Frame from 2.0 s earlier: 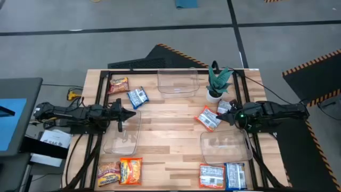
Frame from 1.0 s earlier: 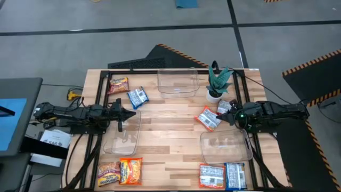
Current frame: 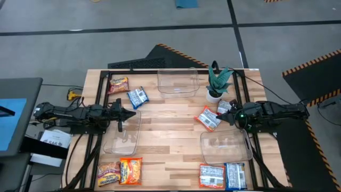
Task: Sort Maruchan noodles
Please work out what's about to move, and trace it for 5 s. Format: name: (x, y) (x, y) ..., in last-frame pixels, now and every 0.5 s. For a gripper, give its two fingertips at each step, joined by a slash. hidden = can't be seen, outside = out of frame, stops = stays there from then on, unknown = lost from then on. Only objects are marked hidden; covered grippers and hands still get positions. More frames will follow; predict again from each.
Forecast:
orange noodle packet: (208, 118) (208, 118) (208, 118) (208, 118) (208, 118) (208, 118) (209, 118) (212, 120) (221, 132) (228, 142) (230, 146)
robot's right gripper: (216, 117)/(216, 117) (216, 117)/(216, 117) (218, 96)/(218, 96) (210, 110)/(211, 109) (204, 121)/(210, 119) (198, 120)/(205, 116) (201, 122)/(205, 116) (200, 118)/(200, 118) (198, 116)/(198, 116) (231, 145)/(231, 145) (231, 152)/(231, 152)

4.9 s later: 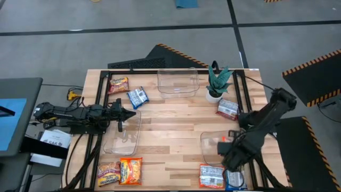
orange noodle packet: (212, 177) (212, 177) (212, 177) (212, 177) (212, 177) (213, 177) (213, 176) (210, 173) (224, 146) (215, 149) (215, 150)
robot's right gripper: (231, 152)/(231, 152) (232, 148)/(232, 148) (234, 152)/(234, 146) (223, 168)/(228, 161) (216, 180)/(225, 177) (216, 180)/(224, 176) (221, 177)/(221, 177) (219, 173)/(219, 173) (231, 147)/(231, 147) (220, 150)/(221, 149) (220, 151)/(224, 145)

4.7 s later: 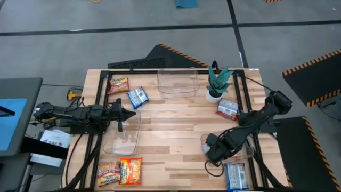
robot's left gripper: (136, 114)/(136, 114) (136, 114)/(136, 114) (136, 114)/(136, 114) (130, 106)/(129, 108) (136, 151)/(129, 160) (136, 174)/(129, 181) (142, 172)/(135, 177) (140, 172)/(133, 176) (136, 176)/(136, 176) (137, 183)/(136, 184) (142, 176)/(135, 187)
robot's right gripper: (219, 151)/(220, 148) (214, 154)/(219, 147) (182, 140)/(186, 134) (182, 134)/(185, 128) (186, 138)/(189, 132) (189, 139)/(193, 131) stops

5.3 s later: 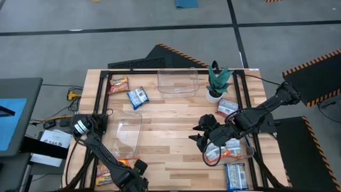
orange noodle packet: (127, 172) (132, 171) (136, 170) (149, 160) (159, 152) (161, 152) (161, 153) (164, 153) (171, 149) (194, 145) (223, 143)
robot's left gripper: (140, 175)/(133, 185) (136, 176)/(135, 177) (137, 180)/(137, 180) (157, 153)/(157, 153) (161, 153)/(161, 153) (164, 152)/(164, 152) (167, 151)/(167, 151) (172, 148)/(172, 148) (174, 141)/(174, 142) (159, 124)/(156, 132) (150, 126)/(148, 134)
robot's right gripper: (189, 137)/(193, 129) (189, 137)/(193, 129) (189, 137)/(193, 129) (181, 145)/(181, 135) (176, 146)/(174, 135) (170, 151)/(167, 139) (172, 155)/(168, 144) (172, 157)/(167, 146) (174, 154)/(172, 149) (204, 144)/(202, 139) (240, 146)/(241, 142)

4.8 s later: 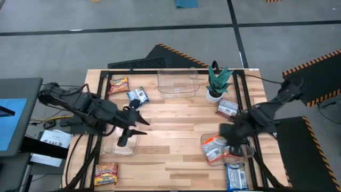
orange noodle packet: (217, 143) (232, 142) (235, 143) (235, 144) (237, 143) stops
robot's left gripper: (150, 125)/(148, 133) (150, 127)/(149, 134) (151, 127)/(149, 134) (151, 127)/(149, 134) (151, 126)/(149, 134) (149, 131)/(147, 138) (153, 134)/(151, 141) (158, 123)/(156, 129) (138, 82)/(141, 86) (118, 86)/(122, 89) (119, 85)/(123, 88)
robot's right gripper: (228, 145)/(229, 140) (241, 143)/(245, 141) (236, 147)/(240, 146) (233, 149)/(242, 145) (234, 142)/(243, 139) (211, 133)/(216, 129) (185, 130)/(187, 123) (179, 119)/(181, 114) (180, 104)/(182, 96) (179, 98)/(181, 91) (179, 96)/(182, 90)

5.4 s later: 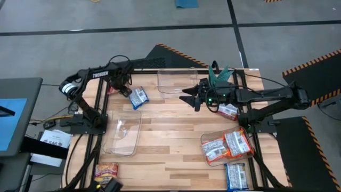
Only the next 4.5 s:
dark red noodle packet: (118, 86) (121, 88) (123, 89) (125, 90) (126, 89) (126, 89) (126, 90) (127, 91) (128, 93) (128, 95)
robot's left gripper: (117, 90)/(121, 93) (118, 90)/(118, 90) (121, 78)/(121, 78) (122, 79)/(122, 79) (120, 90)/(124, 95) (119, 90)/(124, 96) (119, 93)/(124, 99) (122, 92)/(123, 94) (124, 77)/(124, 77) (122, 83)/(122, 83)

